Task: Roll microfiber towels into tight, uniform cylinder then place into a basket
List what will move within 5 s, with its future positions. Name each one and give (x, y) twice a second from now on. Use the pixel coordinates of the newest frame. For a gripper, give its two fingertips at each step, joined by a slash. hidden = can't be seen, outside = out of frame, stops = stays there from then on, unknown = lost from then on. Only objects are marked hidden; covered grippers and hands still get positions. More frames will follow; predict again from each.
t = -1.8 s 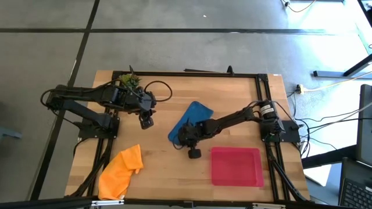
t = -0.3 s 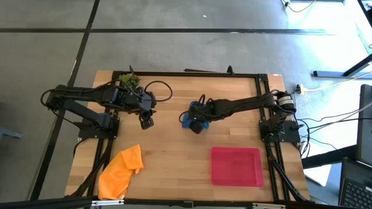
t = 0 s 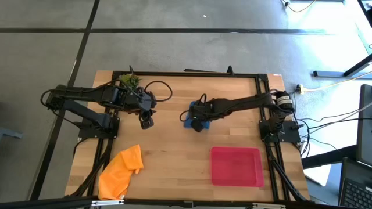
blue microfiber towel: (198, 115) (199, 115) (199, 116) (199, 116) (199, 116) (199, 116) (194, 117) (190, 117) stops
robot's left gripper: (155, 108)/(156, 112) (155, 108)/(156, 112) (155, 108)/(156, 112) (154, 108)/(156, 112) (156, 109)/(157, 112) (157, 110)/(158, 114) (157, 114)/(158, 118) (161, 119)/(161, 123) (163, 124)/(163, 128) (172, 124)/(172, 128) (178, 128)/(177, 132)
robot's right gripper: (201, 115)/(201, 115) (202, 112)/(202, 112) (201, 113)/(205, 108) (204, 128)/(205, 121) (204, 131)/(205, 124) (203, 128)/(204, 123) (193, 127)/(193, 127) stops

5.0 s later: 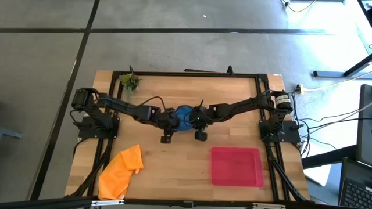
blue microfiber towel: (188, 118) (188, 118) (188, 118) (188, 119) (188, 123) (189, 126) (190, 124) (191, 124) (191, 123) stops
robot's left gripper: (178, 128)/(177, 132) (176, 126)/(176, 130) (177, 127)/(177, 131) (178, 129)/(178, 133) (177, 138)/(177, 138) (178, 135)/(178, 135) (183, 129)/(183, 129) (183, 123)/(183, 123) stops
robot's right gripper: (193, 127)/(193, 127) (193, 127)/(193, 127) (193, 127)/(193, 127) (193, 127)/(193, 127) (195, 135)/(195, 135) (197, 136)/(197, 136) (197, 136)/(197, 136) (196, 136)/(196, 135) (196, 135)/(196, 135) (195, 132)/(195, 132) (201, 127)/(201, 127)

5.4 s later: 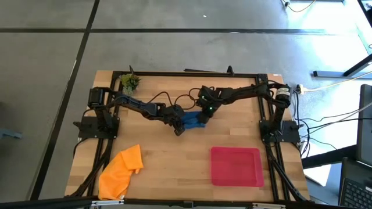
robot's right gripper: (198, 122)/(198, 122) (199, 129)/(199, 129) (198, 128)/(198, 128) (198, 129)/(198, 129) (198, 129)/(198, 129) (198, 129)/(198, 129) (197, 130)/(197, 129) (195, 128)/(197, 127) (196, 126)/(197, 122) (198, 136)/(197, 131) (198, 134)/(197, 129)

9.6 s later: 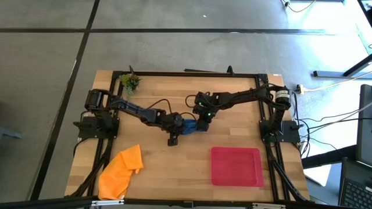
blue microfiber towel: (191, 127) (193, 126) (194, 124) (195, 123) (196, 123) (196, 126) (195, 133) (196, 135) (196, 132) (196, 130) (196, 128)
robot's left gripper: (183, 134)/(183, 134) (186, 131)/(186, 131) (187, 126)/(187, 126) (187, 122)/(187, 122) (193, 118)/(193, 118) (189, 124)/(189, 124) (188, 130)/(188, 130) (190, 129)/(190, 129) (190, 126)/(190, 126) (189, 126)/(189, 126) (187, 127)/(187, 127)
robot's right gripper: (197, 130)/(197, 129) (200, 130)/(200, 130) (200, 131)/(201, 130) (201, 131)/(201, 131) (201, 132)/(201, 132) (202, 135)/(202, 135) (202, 142)/(202, 142) (202, 144)/(202, 144) (202, 140)/(202, 139) (202, 138)/(202, 138) (201, 131)/(201, 131)

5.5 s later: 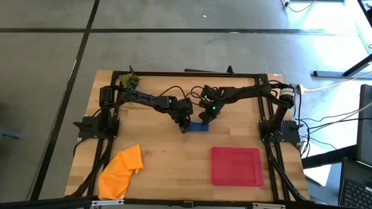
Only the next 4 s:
robot's right gripper: (202, 125)/(202, 125) (203, 124)/(203, 124) (203, 125)/(203, 125) (202, 125)/(202, 125) (202, 124)/(202, 124) (204, 121)/(205, 121) (205, 120)/(205, 120) (204, 122)/(206, 120) (206, 119)/(208, 118)

